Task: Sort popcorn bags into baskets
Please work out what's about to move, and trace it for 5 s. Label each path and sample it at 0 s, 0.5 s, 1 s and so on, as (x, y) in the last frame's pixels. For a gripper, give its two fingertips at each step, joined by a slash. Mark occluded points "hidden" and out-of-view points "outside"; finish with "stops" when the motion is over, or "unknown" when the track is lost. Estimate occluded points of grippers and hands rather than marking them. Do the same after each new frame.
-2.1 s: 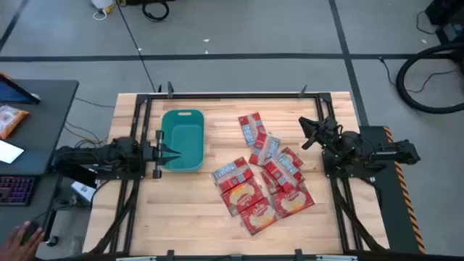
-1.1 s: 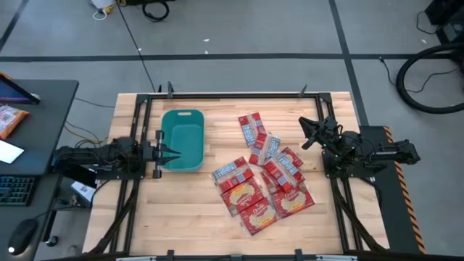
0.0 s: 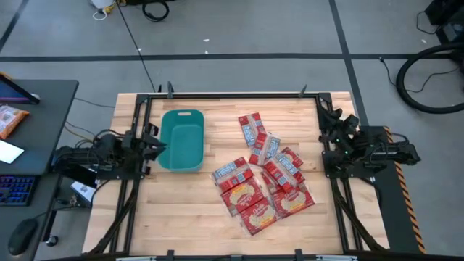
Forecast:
robot's left gripper: (166, 144)/(166, 147) (179, 135)/(178, 138) (196, 151)/(196, 154) (207, 177)/(206, 180) (216, 177)/(215, 182) (221, 180)/(220, 188) (230, 185)/(227, 193) (230, 184)/(228, 192) (230, 182)/(229, 191) (230, 182)/(230, 190) (228, 184)/(228, 184)
robot's right gripper: (317, 108)/(318, 106) (308, 115)/(308, 113) (292, 125)/(292, 123) (271, 136)/(271, 134) (258, 142)/(258, 140) (252, 152)/(252, 149) (254, 153)/(254, 150) stops

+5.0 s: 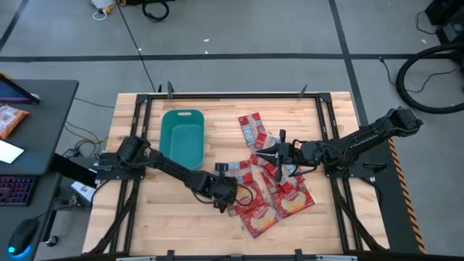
red popcorn bag: (234, 173) (229, 157) (223, 141) (188, 132) (182, 144) stops
robot's left gripper: (228, 184)/(228, 184) (228, 171)/(228, 171) (217, 147)/(217, 147) (187, 139)/(187, 139) (182, 140)/(182, 140) (185, 140)/(188, 143) (213, 150)/(214, 154) (224, 172)/(224, 177) (240, 169)/(240, 174) (250, 154)/(247, 157) (255, 151)/(252, 153)
robot's right gripper: (256, 154)/(256, 152) (256, 154)/(256, 152) (256, 154)/(256, 152) (256, 154)/(256, 152) (256, 154)/(256, 151) (256, 154)/(256, 151) (256, 154)/(256, 151) (256, 153)/(256, 151) (263, 148)/(264, 145) (266, 151)/(267, 148) (266, 151)/(267, 149)

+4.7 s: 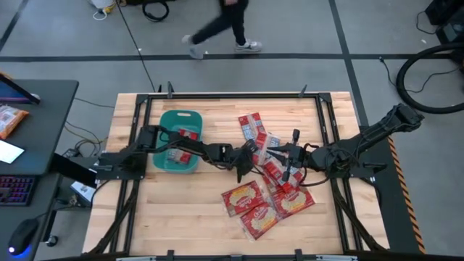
red popcorn bag: (265, 149) (266, 150) (266, 150) (266, 151) (258, 152) (242, 146) (215, 140) (191, 147) (183, 150) stops
robot's left gripper: (251, 152)/(248, 154) (256, 152)/(252, 154) (257, 156)/(253, 157) (254, 160)/(254, 160) (252, 154)/(252, 154) (237, 143)/(237, 143) (208, 135)/(208, 135) (185, 141)/(185, 141) (186, 146)/(186, 146) (187, 140)/(187, 140) (192, 140)/(192, 140)

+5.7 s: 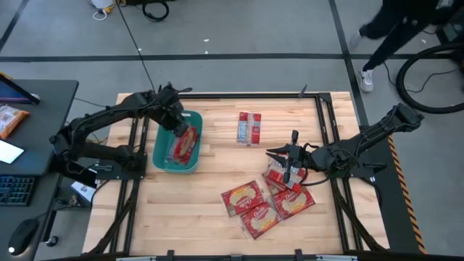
red popcorn bag: (249, 128) (249, 128) (249, 128) (249, 128) (249, 128) (249, 128) (249, 128) (249, 128) (249, 128) (246, 128) (232, 126)
robot's left gripper: (183, 132)/(183, 132) (178, 134)/(179, 134) (173, 123)/(177, 126) (203, 124)/(206, 130) (216, 142)/(218, 149) (220, 150)/(221, 157) (237, 145)/(237, 152) (244, 136)/(245, 142) (247, 137)/(247, 147) (246, 138)/(246, 143) (242, 136)/(242, 136)

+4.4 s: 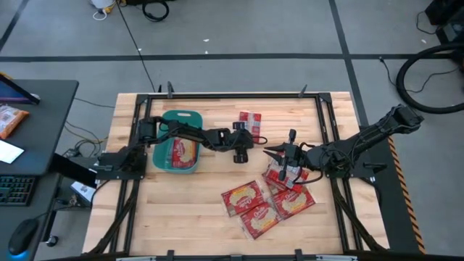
red popcorn bag: (249, 128) (235, 126) (220, 124) (204, 126) (189, 133) (182, 139) (182, 143) stops
robot's left gripper: (246, 137)/(246, 145) (242, 139)/(242, 139) (230, 125)/(230, 126) (200, 120)/(200, 120) (182, 121)/(182, 121) (177, 145)/(177, 146) (180, 152)/(181, 159) (190, 169)/(191, 176) (191, 169)/(191, 177) (196, 163)/(196, 171) (199, 160)/(199, 167)
robot's right gripper: (263, 151)/(264, 148) (263, 151)/(264, 148) (263, 151)/(264, 149) (263, 151)/(264, 149) (263, 152)/(263, 150) (263, 154)/(264, 152) (263, 153)/(264, 150) (259, 154)/(260, 152) (250, 162)/(250, 160) (246, 164)/(247, 161) (255, 164)/(257, 157)

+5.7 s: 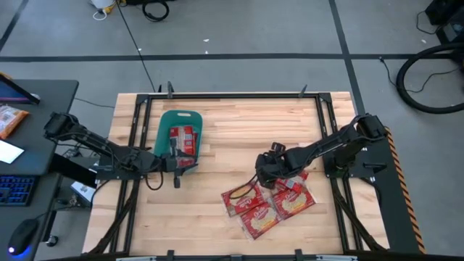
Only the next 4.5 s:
red popcorn bag: (289, 175) (286, 171) (284, 166) (281, 162) (281, 162) (281, 161) (278, 160) (260, 154) (232, 145) (218, 140)
robot's left gripper: (198, 156)/(199, 164) (199, 156)/(199, 163) (198, 155)/(199, 163) (199, 152)/(200, 160) (199, 152)/(200, 160) (199, 152)/(200, 160) (199, 154)/(200, 162) (197, 161)/(197, 169) (195, 167)/(194, 175) (195, 168)/(194, 176)
robot's right gripper: (263, 170)/(266, 160) (286, 187)/(290, 174) (289, 192)/(291, 179) (290, 184)/(292, 173) (286, 181)/(288, 174) (291, 178)/(293, 172) (288, 170)/(288, 169) (269, 160)/(269, 160) (239, 147)/(239, 147) (217, 143)/(217, 143)

